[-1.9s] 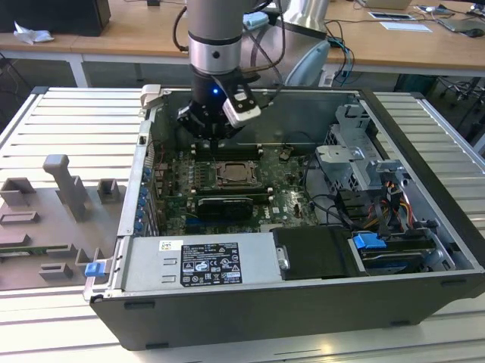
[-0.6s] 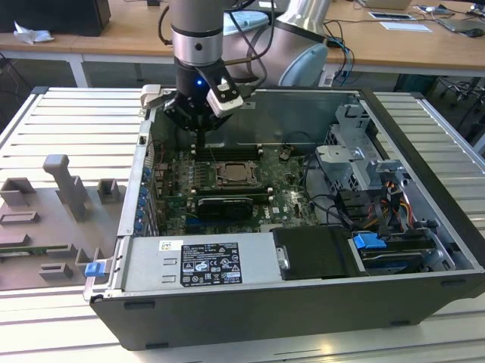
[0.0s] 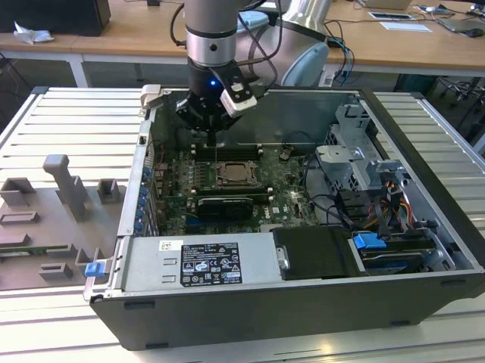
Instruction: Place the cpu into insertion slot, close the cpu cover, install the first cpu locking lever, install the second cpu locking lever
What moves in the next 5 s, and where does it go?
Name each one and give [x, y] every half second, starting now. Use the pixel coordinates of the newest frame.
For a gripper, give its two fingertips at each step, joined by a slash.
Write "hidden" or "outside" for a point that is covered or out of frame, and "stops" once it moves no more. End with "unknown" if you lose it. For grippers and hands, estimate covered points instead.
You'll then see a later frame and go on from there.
metal cpu locking lever: [216, 154] [227, 155] [232, 156] [232, 156] [232, 156] [232, 156] [232, 156] [232, 156] [232, 157] stops
gripper: [214, 147]/[214, 147] [223, 147]/[222, 147] [223, 144]/[222, 144] [224, 146]/[224, 147] [226, 148]/[226, 148] [230, 151]/[230, 151] [233, 152]/[233, 152] [234, 152]/[234, 152] [237, 152]/[236, 152] [239, 154]/[239, 154] [241, 156]/[241, 156]

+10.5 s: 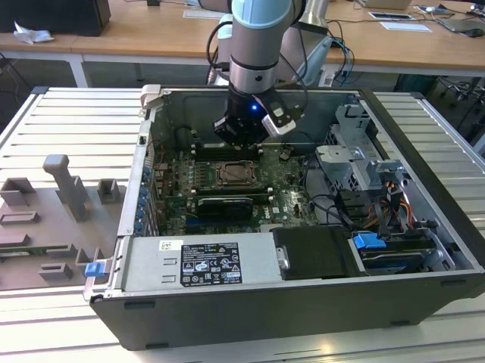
gripper: [243, 158]/[243, 158] [243, 160]/[243, 160] [244, 162]/[244, 162] [244, 162]/[244, 162] [245, 157]/[244, 157] [246, 162]/[245, 162] [247, 174]/[247, 174] [247, 178]/[247, 178] [243, 179]/[243, 179] [237, 180]/[237, 180] [236, 183]/[236, 183]

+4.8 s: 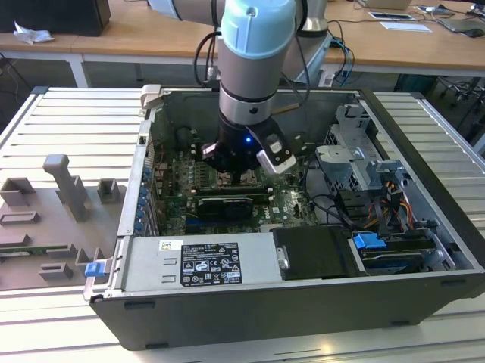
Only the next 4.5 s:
gripper: [237, 183]/[236, 183] [234, 183]/[233, 183] [226, 186]/[225, 186] [221, 187]/[221, 187] [220, 188]/[220, 188] [219, 188]/[219, 188] [219, 188]/[218, 188] [217, 187]/[216, 187] stops

